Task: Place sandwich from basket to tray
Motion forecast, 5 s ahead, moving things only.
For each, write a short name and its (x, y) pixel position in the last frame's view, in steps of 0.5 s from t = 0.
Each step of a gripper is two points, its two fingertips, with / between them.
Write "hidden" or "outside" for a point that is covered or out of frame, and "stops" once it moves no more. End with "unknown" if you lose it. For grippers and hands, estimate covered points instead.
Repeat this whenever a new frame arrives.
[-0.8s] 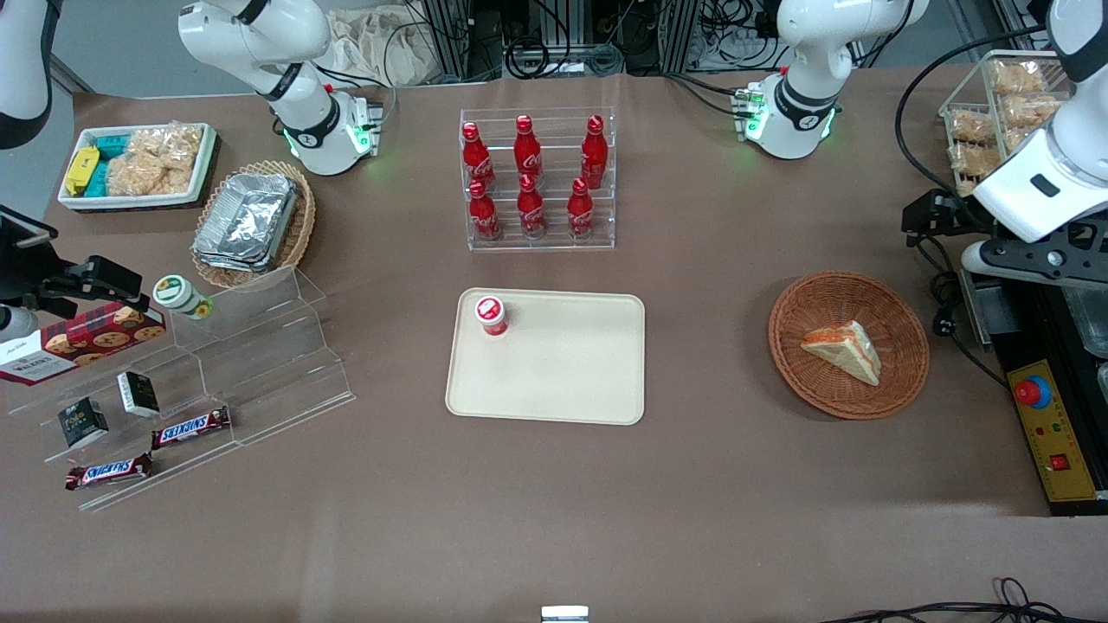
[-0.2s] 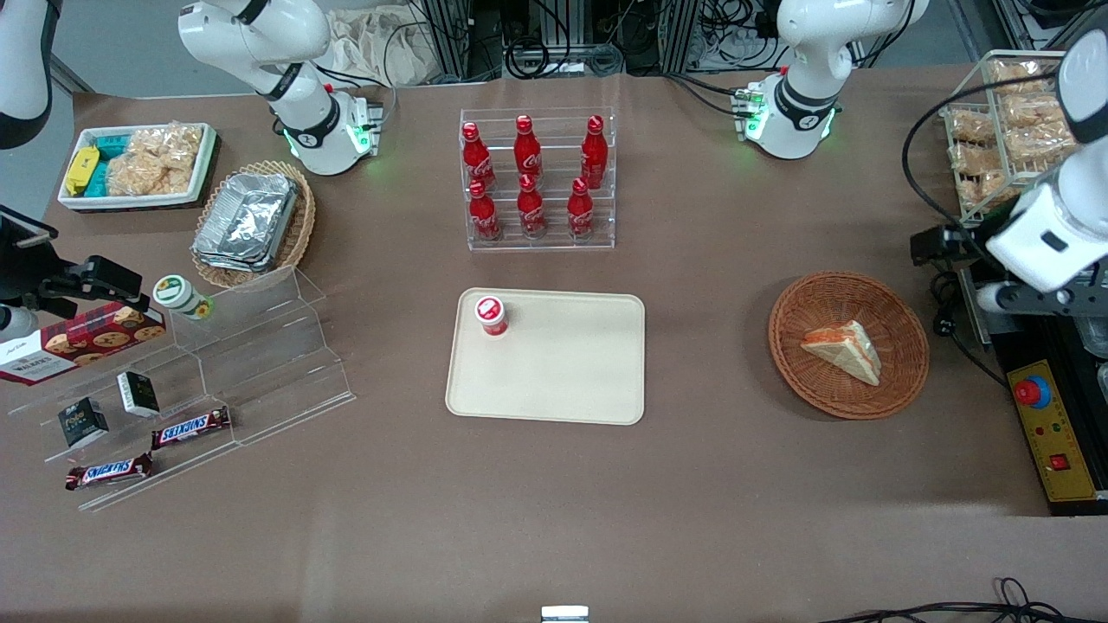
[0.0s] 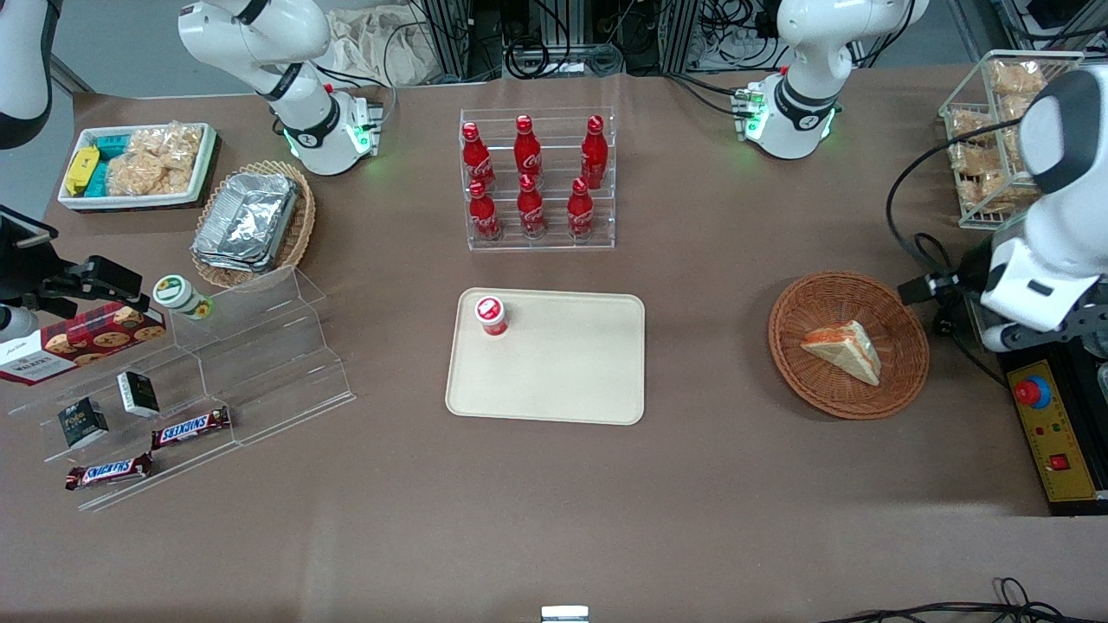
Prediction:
wrapped triangular sandwich: (845, 350) (845, 350) (845, 350) (846, 354) (841, 340) (757, 331) (677, 336) hidden hidden (611, 370) (611, 370)
gripper: (906, 306)/(965, 291) (858, 358)/(884, 321) (856, 368)/(873, 329) (849, 367)/(857, 345) (865, 343)/(871, 333) (766, 314)/(777, 310) (623, 329)/(634, 329) (606, 358)/(614, 358) (598, 375)/(639, 373) (690, 367)/(749, 351) (850, 327)/(917, 320)

